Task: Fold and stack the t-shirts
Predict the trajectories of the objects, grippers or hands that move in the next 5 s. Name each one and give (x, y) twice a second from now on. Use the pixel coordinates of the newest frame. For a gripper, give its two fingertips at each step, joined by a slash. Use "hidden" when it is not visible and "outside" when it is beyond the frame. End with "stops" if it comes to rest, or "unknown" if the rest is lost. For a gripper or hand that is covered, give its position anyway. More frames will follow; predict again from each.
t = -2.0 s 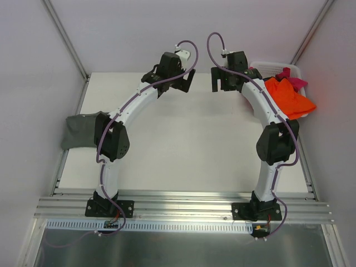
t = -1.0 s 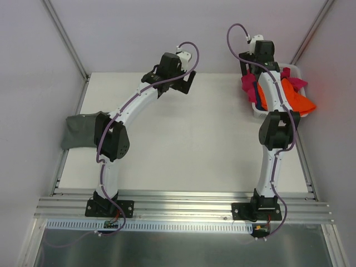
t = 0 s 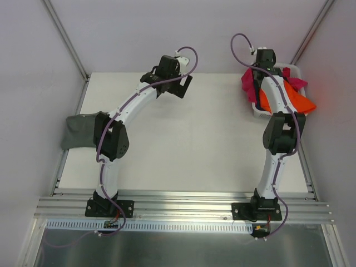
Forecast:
orange t-shirt: (285, 98) (205, 85) (209, 114) (209, 115) (209, 115) (209, 115) (209, 116) (204, 115) (192, 107) (174, 117) (213, 135)
robot's left gripper: (165, 83)/(182, 91) (135, 69)/(154, 73) (127, 65)/(147, 67) (127, 65)/(147, 67) (127, 66)/(147, 68) (124, 71)/(144, 73) (122, 73)/(142, 74) (123, 74)/(142, 75) (105, 72)/(125, 70) (100, 69)/(121, 67) (102, 66)/(122, 64)
robot's right gripper: (262, 81)/(262, 81) (229, 57)/(229, 57) (208, 80)/(217, 76) (201, 95)/(209, 92) (189, 113)/(196, 109) (187, 117)/(194, 112) (193, 114)/(200, 109) (197, 114)/(197, 114) (192, 87)/(192, 87) (190, 102)/(190, 102) (214, 106)/(221, 101)

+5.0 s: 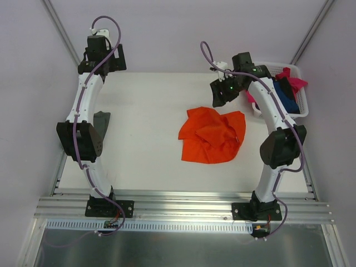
orange t-shirt: (213, 135) (213, 135) (215, 135) (216, 135) (216, 135) (212, 133) (197, 125) (199, 135) stops
robot's left gripper: (102, 66)/(122, 64) (103, 66)/(123, 64) (104, 66)/(124, 64) (104, 66)/(124, 64) (104, 66)/(124, 64) (105, 68)/(125, 66) (98, 69)/(119, 66) (97, 72)/(118, 68) (100, 73)/(121, 73) (103, 73)/(124, 73) (105, 75)/(125, 76)
robot's right gripper: (214, 106)/(221, 101) (215, 115)/(221, 111) (229, 119)/(234, 115) (231, 123)/(236, 119) (232, 123)/(235, 121) (228, 108)/(228, 108) (218, 87)/(218, 87) (229, 128)/(236, 121) (215, 140)/(217, 135) (208, 137)/(209, 134) (208, 147)/(210, 142)

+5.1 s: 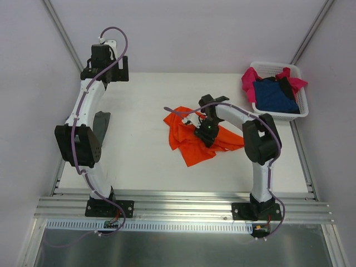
orange t-shirt: (199, 135) (198, 129) (200, 122) (201, 123) (201, 123) (201, 123) (202, 122) (202, 122) (202, 122) (207, 120) (207, 115)
robot's left gripper: (105, 75)/(125, 76) (105, 76)/(126, 76) (106, 72)/(127, 73) (108, 72)/(128, 72) (114, 73)/(133, 74) (118, 73)/(138, 77) (127, 76)/(147, 82) (132, 84)/(151, 91) (133, 89)/(150, 96) (154, 106)/(164, 122) (186, 116)/(191, 131)
robot's right gripper: (208, 147)/(210, 141) (212, 132)/(212, 132) (214, 117)/(216, 115) (233, 128)/(236, 124) (227, 128)/(230, 125) (228, 128)/(230, 126) (226, 123)/(228, 121) (224, 125)/(225, 123) (224, 125)/(224, 125) (226, 99)/(226, 99) (225, 92)/(225, 92)

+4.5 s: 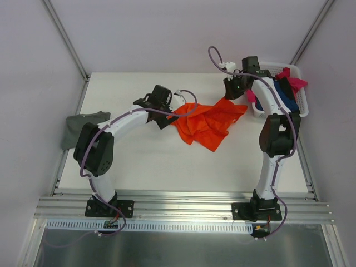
orange t-shirt: (207, 120) (207, 115) (207, 110) (207, 103) (205, 102) (197, 101) (177, 96) (176, 103) (176, 129) (167, 132) (160, 133)
robot's left gripper: (154, 106)/(164, 122) (187, 116)/(191, 131) (185, 116)/(192, 131) (145, 78)/(162, 90) (177, 90)/(185, 108) (89, 70)/(112, 76) (71, 79)/(95, 78) (88, 78)/(110, 80) (119, 85)/(138, 95) (72, 75)/(96, 76) (74, 77)/(98, 77)
robot's right gripper: (226, 99)/(226, 99) (225, 92)/(225, 92) (226, 66)/(226, 66) (215, 42)/(215, 42) (214, 37)/(214, 37) (190, 71)/(190, 71) (183, 16)/(183, 16) (231, 61)/(231, 61) (212, 89)/(212, 89) (178, 40)/(178, 40) (215, 125)/(215, 125)

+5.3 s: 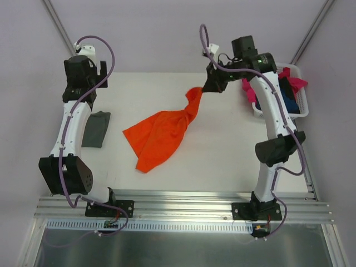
orange t-shirt: (162, 133) (165, 133) (172, 123) (179, 114) (179, 116) (179, 116) (179, 116) (179, 116) (179, 116) (178, 115) (177, 112)
robot's left gripper: (76, 77)/(99, 77) (88, 75)/(111, 79) (77, 78)/(100, 79) (97, 80)/(118, 87) (149, 86)/(158, 103) (184, 99)/(185, 112) (188, 110)/(189, 123) (195, 117)/(195, 130) (190, 117)/(191, 131) (183, 119)/(184, 119) (168, 83)/(170, 86)
robot's right gripper: (203, 92)/(203, 92) (209, 121)/(209, 121) (213, 35)/(213, 35) (220, 122)/(220, 122) (226, 105)/(226, 105) (233, 106)/(233, 106) (234, 104)/(234, 104) (234, 105)/(234, 105) (233, 106)/(233, 106) (233, 105)/(233, 105) (234, 102)/(234, 102)

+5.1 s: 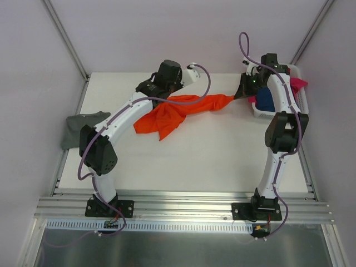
robot's left gripper: (168, 81)/(168, 82) (151, 81)/(162, 92) (146, 96)/(156, 103) (149, 99)/(158, 107) (150, 101)/(158, 108) (150, 99)/(158, 105) (151, 97)/(159, 104) (155, 103)/(161, 109) (154, 102)/(159, 108) (153, 100)/(159, 105) (153, 96)/(159, 101)
robot's right gripper: (235, 98)/(235, 98) (235, 96)/(235, 96) (231, 104)/(231, 104) (228, 105)/(228, 105) (228, 105)/(228, 105) (228, 105)/(228, 105) (228, 105)/(228, 105) stops

